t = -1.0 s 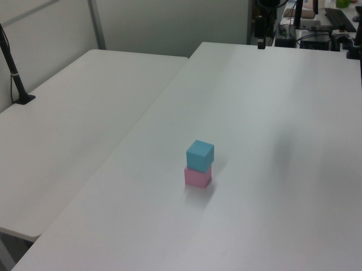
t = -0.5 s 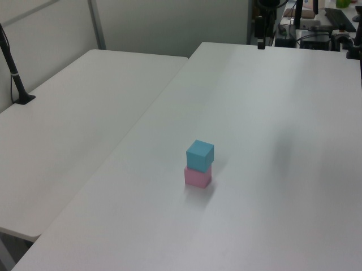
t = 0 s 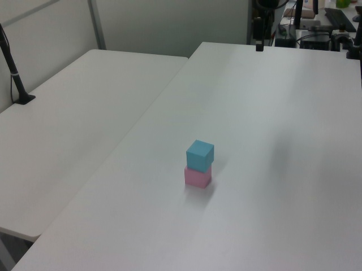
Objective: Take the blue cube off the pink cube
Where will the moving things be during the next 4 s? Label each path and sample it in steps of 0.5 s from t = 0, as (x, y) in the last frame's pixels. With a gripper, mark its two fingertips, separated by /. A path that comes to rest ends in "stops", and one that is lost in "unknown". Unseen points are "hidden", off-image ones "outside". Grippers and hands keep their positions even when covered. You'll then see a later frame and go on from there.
blue cube: (200, 156) (200, 156) (200, 156) (200, 156) (201, 153) (204, 129) (213, 123) (215, 126) (215, 126)
gripper: (267, 40)/(260, 51) (241, 67)/(231, 78) (223, 122)/(210, 137) (210, 143)/(196, 158) (207, 150)/(198, 161) (209, 121)/(204, 131) (218, 118)/(214, 128) (219, 103)/(213, 117) (250, 53)/(243, 64)

